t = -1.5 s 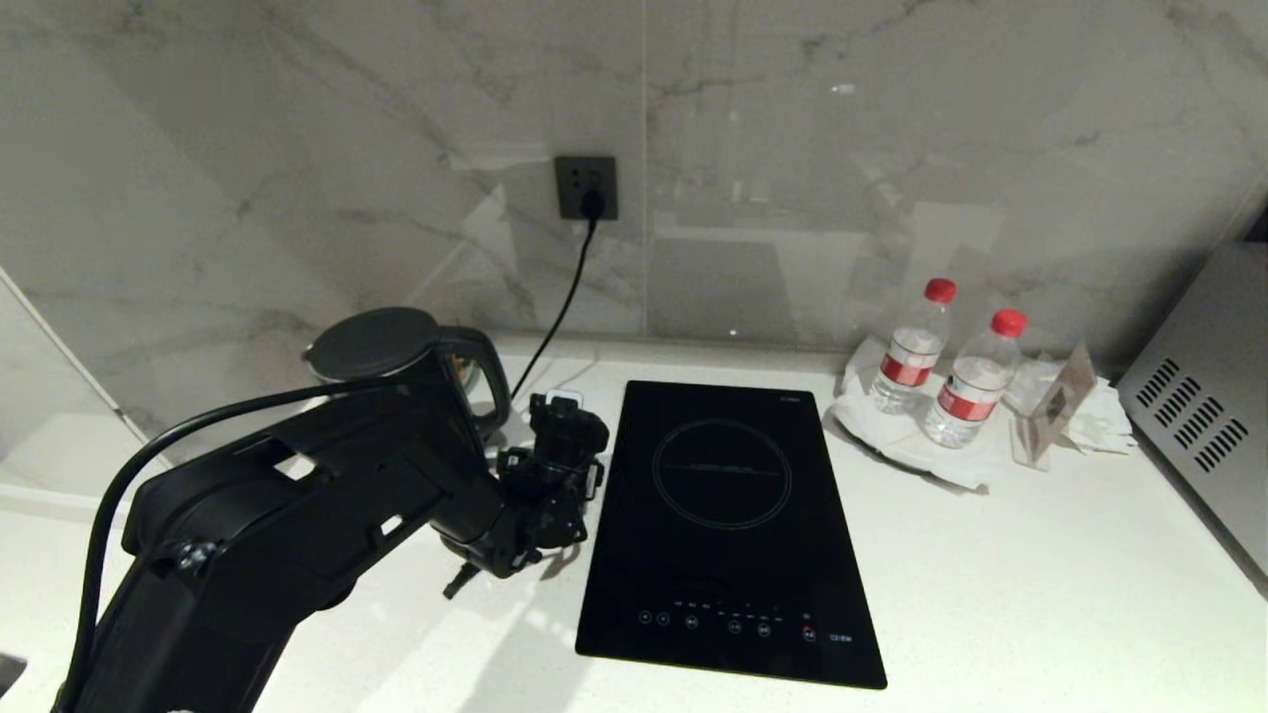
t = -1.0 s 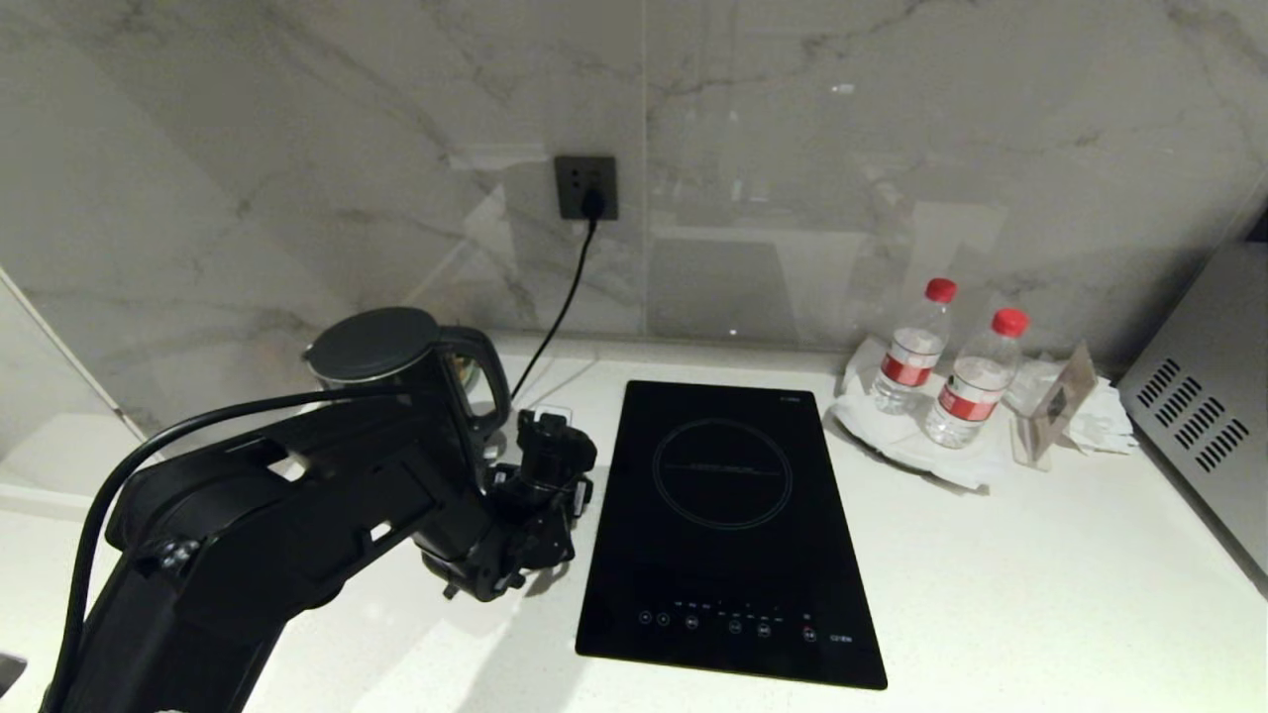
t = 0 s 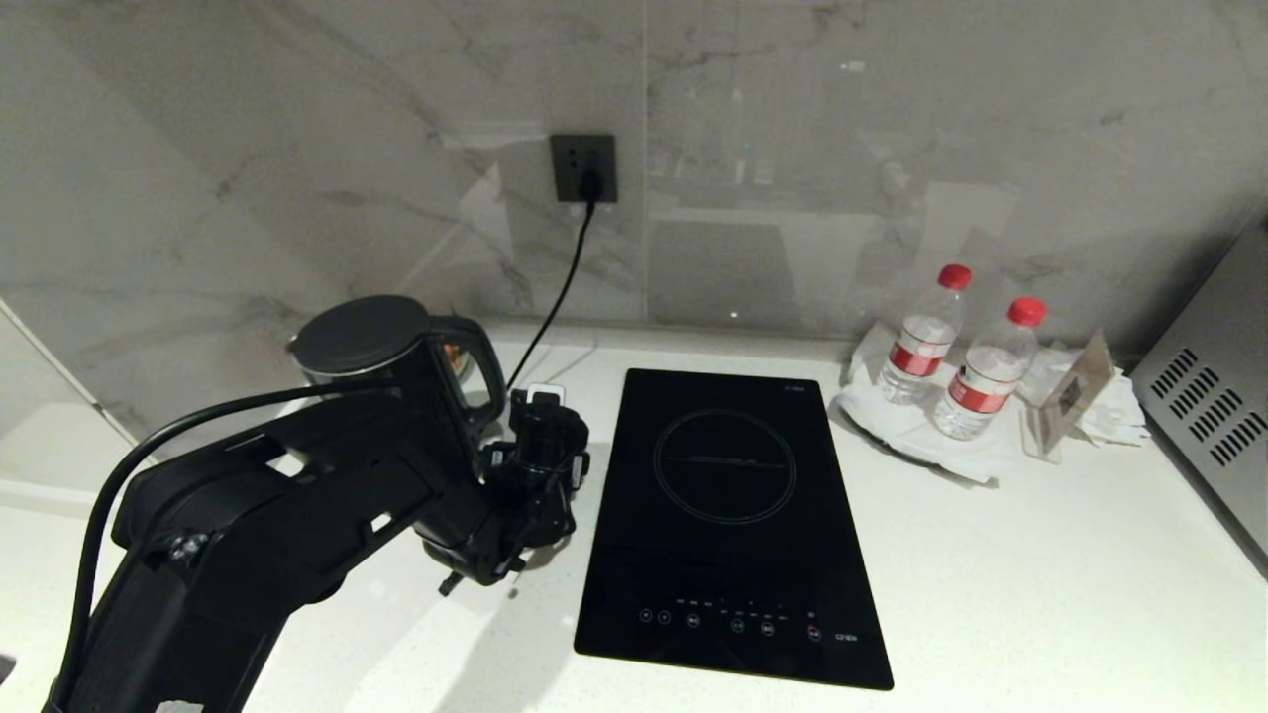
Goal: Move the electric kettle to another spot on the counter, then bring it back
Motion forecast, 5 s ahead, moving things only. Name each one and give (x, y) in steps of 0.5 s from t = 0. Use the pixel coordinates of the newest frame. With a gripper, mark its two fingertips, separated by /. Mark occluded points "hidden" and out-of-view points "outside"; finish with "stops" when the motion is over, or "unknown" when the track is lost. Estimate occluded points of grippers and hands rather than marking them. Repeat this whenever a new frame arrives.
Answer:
robot's left gripper: (501, 435)/(577, 440) (482, 438)/(559, 441) (486, 448)/(562, 451) (481, 454)/(559, 453) (461, 469)/(543, 464) (488, 459)/(570, 459) (498, 443)/(578, 442) (482, 434)/(560, 432) stops

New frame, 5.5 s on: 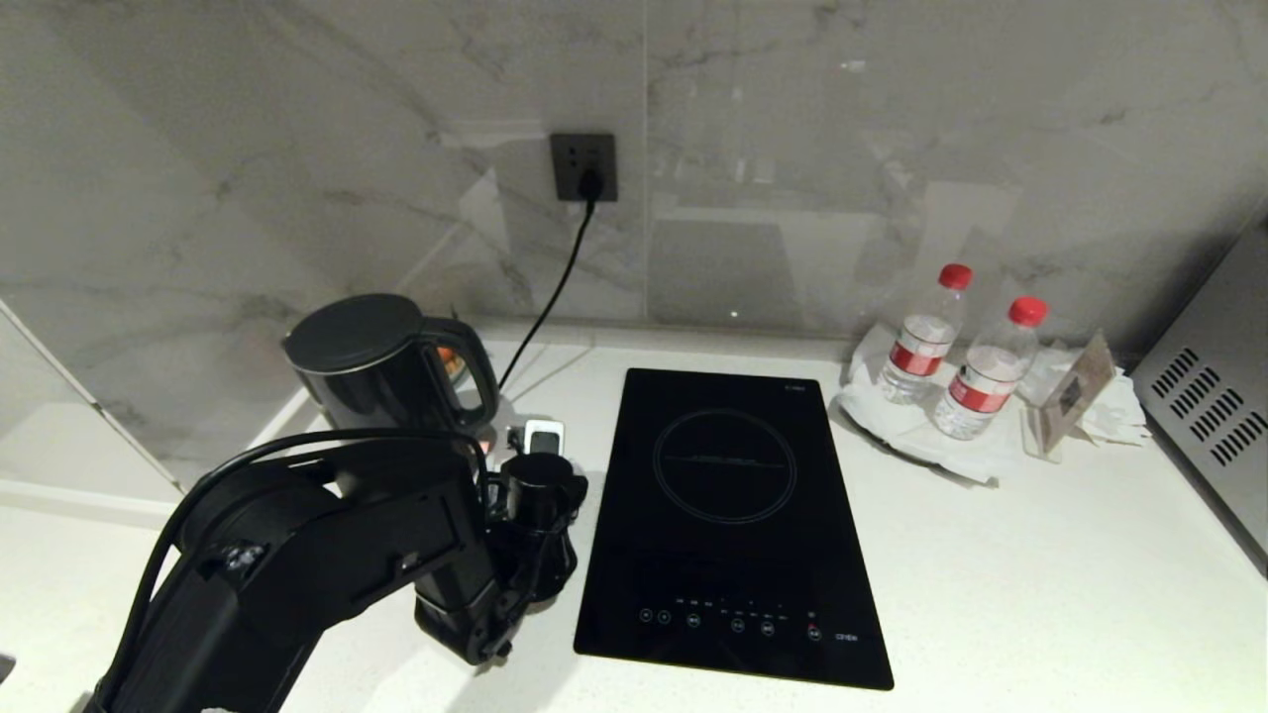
robot's left gripper: (491, 456)/(569, 457) (494, 463)/(570, 470) (489, 458)/(564, 465) (484, 456)/(559, 462) (482, 455)/(557, 460) (480, 456)/(556, 460) (493, 464)/(573, 469) (473, 456)/(559, 449) (467, 425)/(557, 416) (456, 391)/(545, 381) (457, 373)/(545, 363)

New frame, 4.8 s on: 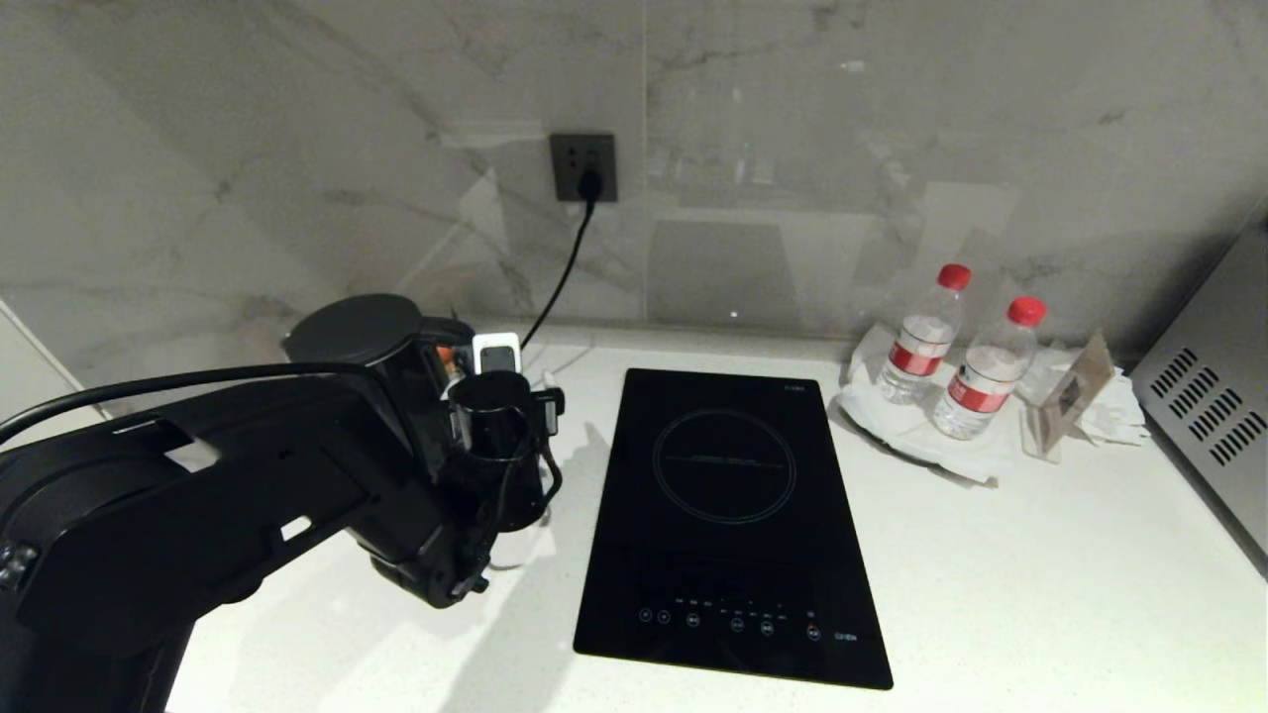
black electric kettle: (396, 396) (396, 396) (395, 396) (391, 396) (391, 396) (396, 395) (396, 393) (395, 391) (390, 388) (382, 382) (373, 376)
robot's left gripper: (455, 382)/(543, 371) (457, 359)/(543, 348) (447, 350)/(530, 339) (440, 348)/(524, 337) (443, 350)/(516, 340) (476, 349)/(496, 346) (471, 355)/(491, 352) (462, 332)/(485, 330) (458, 323)/(480, 322) (450, 315)/(474, 313) (443, 301)/(468, 299)

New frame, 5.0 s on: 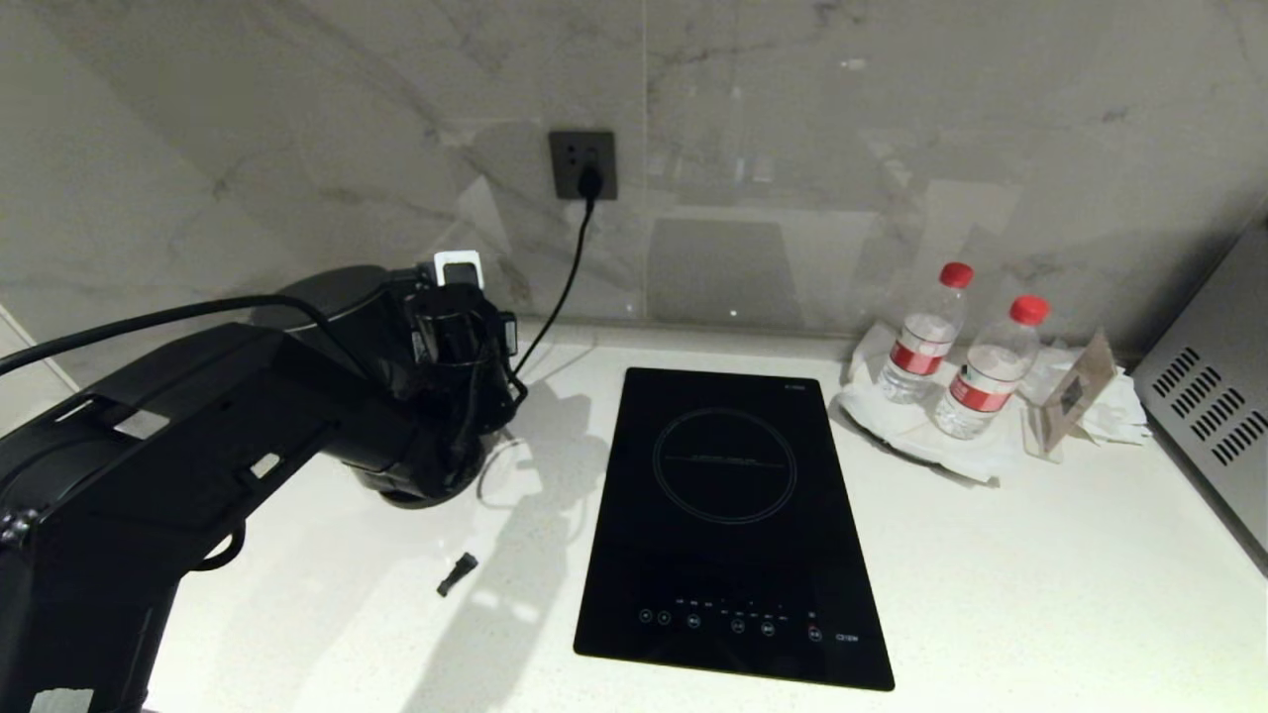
black electric kettle: (373, 376) (357, 393) (334, 427) (329, 434) (327, 432) (329, 436) (325, 442) (310, 444) (295, 439) stops
robot's left gripper: (443, 301)/(468, 299) (426, 317)/(451, 315) (404, 346)/(433, 345) (408, 357)/(437, 356) (406, 356)/(434, 354) (406, 361)/(435, 359) (403, 365)/(432, 364) (388, 367)/(416, 365) (374, 365)/(404, 362) stops

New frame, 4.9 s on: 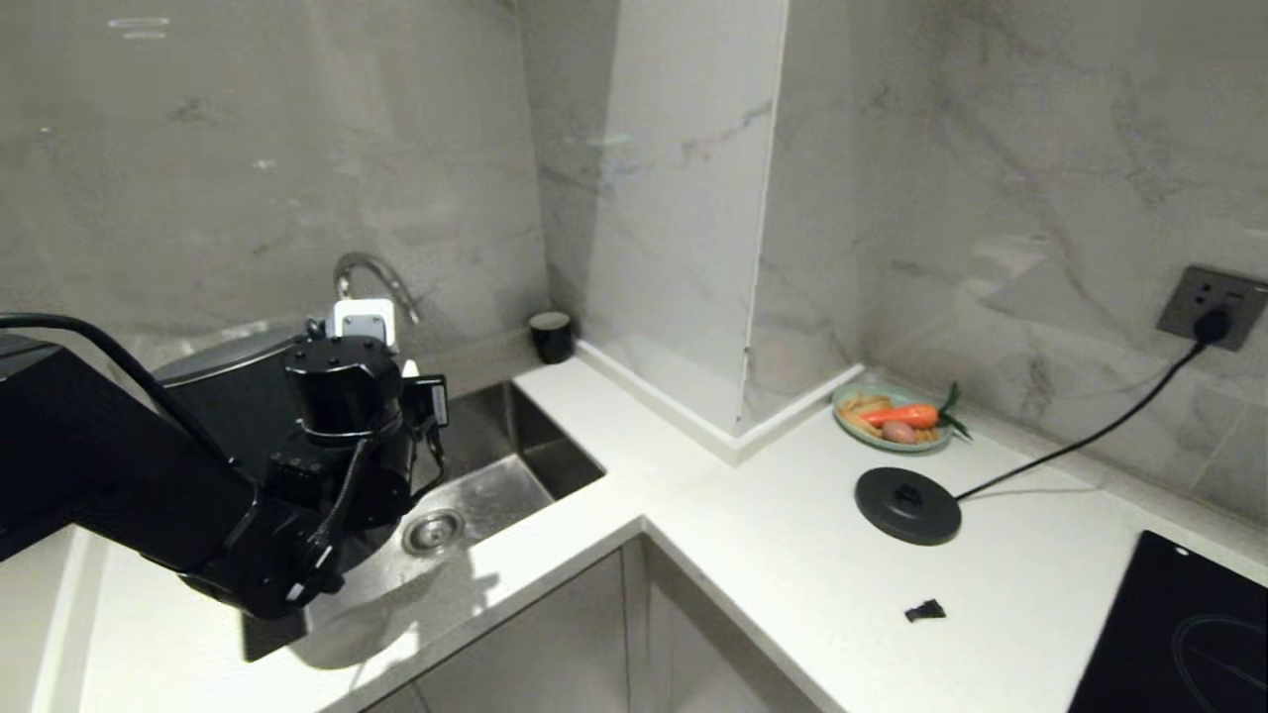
black electric kettle: (289, 440) (289, 447) (289, 460) (289, 481) (289, 496) (288, 506) (288, 516) (287, 519) (287, 519) (284, 523) (279, 527)
robot's left gripper: (370, 365)/(400, 362) (355, 367)/(384, 363) (351, 380)/(379, 377) (330, 400)/(357, 396) (340, 403)/(365, 400) (345, 428)/(370, 425) (343, 455)/(367, 452) (340, 455)/(365, 452) (328, 453)/(375, 447) (316, 472)/(388, 461) (296, 485)/(375, 464)

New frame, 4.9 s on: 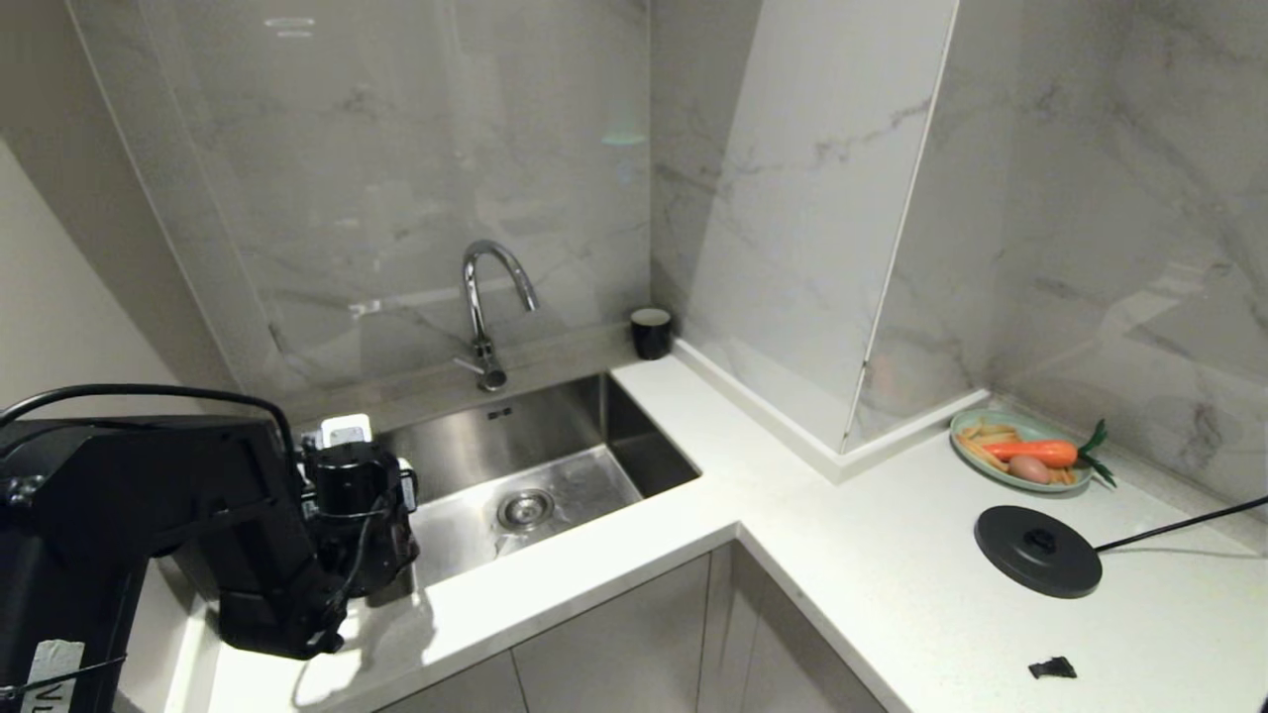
robot's left gripper: (300, 487)/(378, 467) (277, 492)/(355, 467) (281, 501)/(357, 478) (275, 522)/(357, 498) (285, 511)/(365, 492) (295, 497)/(375, 480) (313, 494)/(398, 477) (311, 510)/(400, 491) (297, 537)/(389, 514) (283, 548)/(380, 522) (289, 567)/(389, 540)

